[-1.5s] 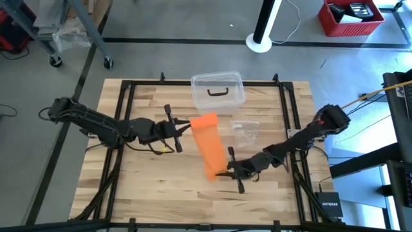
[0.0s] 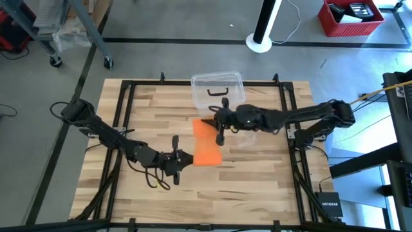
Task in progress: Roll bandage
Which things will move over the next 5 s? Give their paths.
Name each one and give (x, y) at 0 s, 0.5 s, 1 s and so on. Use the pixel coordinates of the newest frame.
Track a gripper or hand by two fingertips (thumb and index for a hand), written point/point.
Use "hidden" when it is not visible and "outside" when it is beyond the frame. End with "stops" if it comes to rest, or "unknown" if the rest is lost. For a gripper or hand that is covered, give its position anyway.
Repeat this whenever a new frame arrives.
orange bandage: (207, 143) (207, 144) (208, 146) (209, 147) (208, 154) (207, 150) (207, 148) (208, 151) (210, 158) (208, 155) (204, 145)
robot's left gripper: (199, 161)/(199, 161) (200, 157)/(200, 157) (198, 158)/(198, 158) (199, 158)/(199, 158) (200, 159)/(200, 159) (199, 149)/(199, 149) (199, 147)/(199, 148) (199, 156)/(199, 156) (196, 173)/(196, 173) (192, 165)/(192, 165) (195, 144)/(194, 145)
robot's right gripper: (202, 119)/(202, 119) (206, 135)/(206, 133) (208, 142)/(211, 134) (207, 137)/(211, 129) (213, 141)/(215, 133) (226, 149)/(225, 137) (219, 148)/(219, 138) (210, 142)/(210, 139) (222, 124)/(222, 124) (216, 135)/(216, 135) (210, 144)/(210, 143)

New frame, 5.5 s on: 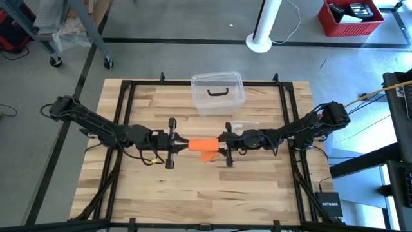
orange bandage: (204, 146) (203, 145) (203, 146) (203, 146) (205, 146) (208, 151) (208, 151) (209, 152) (209, 154) (210, 164) (211, 161)
robot's left gripper: (195, 144)/(195, 145) (195, 145)/(195, 145) (195, 144)/(195, 145) (195, 144)/(195, 145) (194, 135)/(194, 136) (196, 131)/(196, 131) (202, 152)/(202, 152) (200, 165)/(200, 165) (201, 162)/(201, 162) (202, 164)/(202, 164) (202, 157)/(202, 157)
robot's right gripper: (209, 148)/(209, 141) (205, 152)/(204, 145) (205, 149)/(205, 143) (202, 150)/(201, 149) (211, 165)/(211, 165) (214, 178)/(214, 178) (207, 146)/(207, 146) (208, 135)/(208, 135) (208, 143)/(210, 134) (210, 147)/(213, 136) (232, 148)/(232, 134)

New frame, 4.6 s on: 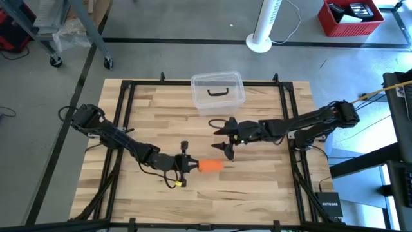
orange bandage: (210, 166) (211, 160) (211, 154) (211, 154) (210, 155) (209, 155) (208, 153) (207, 151) (207, 147) (209, 140) (209, 140)
human hand: outside outside (49, 64)/(60, 70) (125, 25)/(133, 31) (196, 3)/(202, 8) (262, 9)/(268, 16) outside outside outside outside outside
robot's left gripper: (203, 164)/(203, 164) (202, 153)/(202, 153) (202, 153)/(202, 153) (202, 153)/(202, 153) (202, 157)/(202, 157) (202, 152)/(202, 152) (199, 164)/(199, 164) (197, 167)/(197, 168) (197, 147)/(197, 148) (201, 140)/(201, 140) (201, 140)/(201, 140)
robot's right gripper: (211, 144)/(214, 133) (230, 153)/(229, 139) (225, 153)/(225, 140) (220, 150)/(220, 144) (216, 147)/(216, 147) (215, 154)/(215, 154) (213, 135)/(213, 135) (213, 130)/(213, 130) (215, 140)/(215, 140) (215, 144)/(215, 143) (217, 145)/(217, 145)

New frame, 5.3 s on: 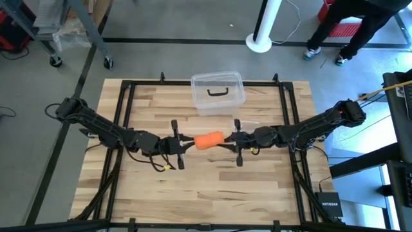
robot's right gripper: (217, 144)/(217, 142) (219, 143)/(219, 136) (222, 140)/(223, 133) (216, 143)/(215, 136) (213, 142)/(212, 138) (213, 143)/(213, 136) (213, 140)/(213, 140) (218, 151)/(218, 151) (217, 145)/(217, 144) (218, 147)/(219, 139) (210, 146)/(210, 138)

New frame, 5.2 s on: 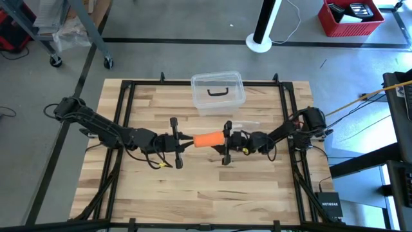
orange bandage: (209, 139) (209, 139) (209, 139) (208, 139) (208, 142) (207, 144) (207, 139) (209, 138) (208, 143) (205, 150) (204, 155)
robot's left gripper: (200, 139)/(200, 140) (200, 139)/(200, 140) (200, 140)/(200, 140) (199, 138)/(199, 138) (199, 136)/(199, 136) (199, 139)/(199, 140) (200, 143)/(200, 143) (202, 145)/(202, 145) (201, 146)/(201, 146) (198, 151)/(198, 152) (201, 154)/(201, 154)
robot's right gripper: (207, 142)/(208, 135) (204, 142)/(205, 134) (205, 142)/(205, 136) (206, 147)/(206, 147) (207, 160)/(207, 160) (206, 156)/(206, 156) (203, 141)/(203, 140) (198, 141)/(201, 135) (198, 141)/(201, 133) (200, 156)/(200, 149) (201, 157)/(201, 151)

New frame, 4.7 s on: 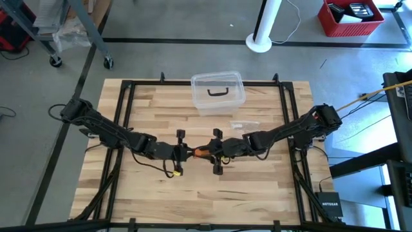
orange bandage: (204, 153) (204, 157) (204, 160) (204, 155) (203, 142) (202, 136) (201, 137) (200, 138) (199, 138) stops
robot's left gripper: (199, 152)/(198, 152) (201, 157)/(201, 157) (201, 158)/(201, 159) (200, 153)/(200, 153) (198, 139)/(198, 139) (196, 135)/(196, 135) (195, 134)/(195, 134) (194, 136)/(195, 139) (193, 133)/(194, 137) (191, 136)/(192, 141) (188, 137)/(189, 139)
robot's right gripper: (200, 156)/(200, 149) (203, 162)/(203, 155) (203, 160)/(203, 154) (211, 157)/(210, 150) (211, 159)/(212, 153) (203, 147)/(204, 141) (206, 158)/(206, 152) stops

